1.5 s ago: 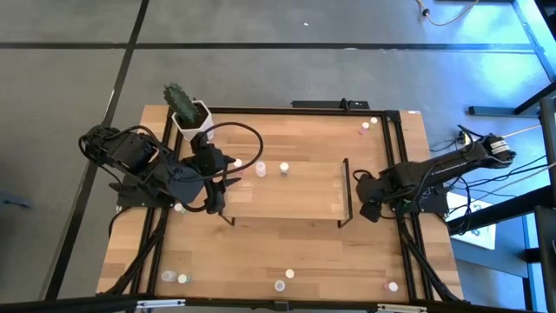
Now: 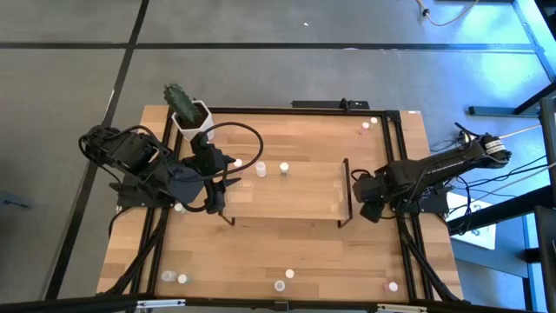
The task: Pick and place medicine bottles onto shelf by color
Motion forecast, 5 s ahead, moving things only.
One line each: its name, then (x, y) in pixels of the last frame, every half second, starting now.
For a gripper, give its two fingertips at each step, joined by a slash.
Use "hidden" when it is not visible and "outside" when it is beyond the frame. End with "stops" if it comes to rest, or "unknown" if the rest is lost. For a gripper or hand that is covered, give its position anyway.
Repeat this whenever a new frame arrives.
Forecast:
yellow medicine bottle: hidden hidden (361, 171) (330, 156) hidden hidden hidden hidden hidden hidden hidden
robot's right gripper: (373, 204)/(376, 199) (381, 193)/(384, 188) (362, 171)/(365, 165) (331, 157)/(332, 150) (319, 167)/(319, 159) (314, 170)/(314, 163) stops

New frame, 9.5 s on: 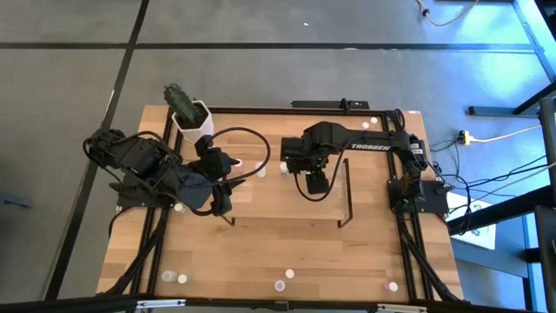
robot's left gripper: (240, 164)/(245, 180) (240, 164)/(245, 180) (236, 182)/(239, 199) (208, 212)/(210, 229) (187, 242)/(188, 259) (183, 263)/(183, 280) (176, 234)/(186, 243) (182, 218)/(195, 222) (177, 202)/(188, 210) (180, 198)/(186, 210) (175, 201)/(181, 212)
robot's right gripper: (312, 178)/(310, 165) (311, 176)/(309, 162) (300, 167)/(299, 151) (309, 172)/(306, 156) (311, 184)/(307, 167) (310, 188)/(305, 171) stops

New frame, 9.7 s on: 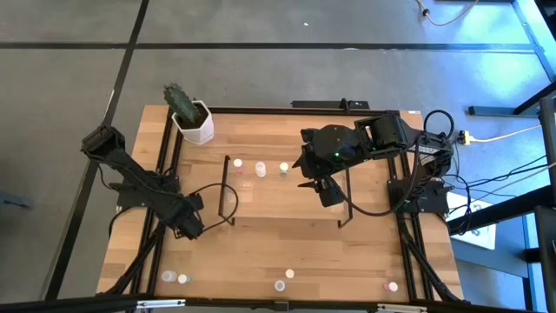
green medicine bottle: hidden hidden hidden (192, 226) (208, 229) (230, 223) hidden hidden hidden hidden hidden
robot's left gripper: (179, 207)/(180, 213) (177, 210)/(178, 216) (178, 218)/(180, 223) (179, 217)/(181, 222) (201, 223)/(202, 230) (227, 218)/(227, 225) (238, 203)/(238, 210) (248, 216)/(247, 222) (244, 246)/(243, 252) (239, 257)/(238, 264) (243, 258)/(244, 265)
robot's right gripper: (298, 187)/(293, 169) (298, 187)/(293, 169) (298, 187)/(293, 169) (298, 187)/(293, 169) (297, 186)/(292, 169) (296, 188)/(293, 171) (312, 206)/(307, 188) (313, 207)/(308, 189) (323, 226)/(314, 209) (322, 232)/(313, 214) (322, 232)/(312, 215)

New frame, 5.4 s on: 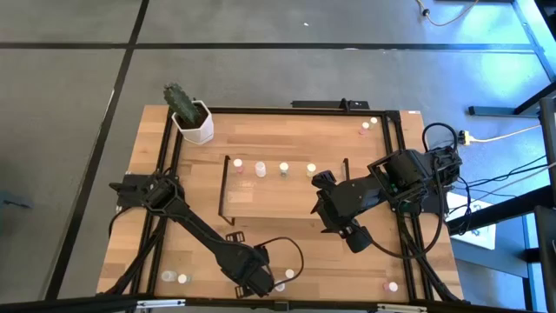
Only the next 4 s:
robot's left gripper: (241, 262)/(243, 268) (241, 259)/(243, 265) (241, 258)/(243, 264) (239, 257)/(242, 262) (239, 257)/(242, 262) (236, 255)/(239, 260) stops

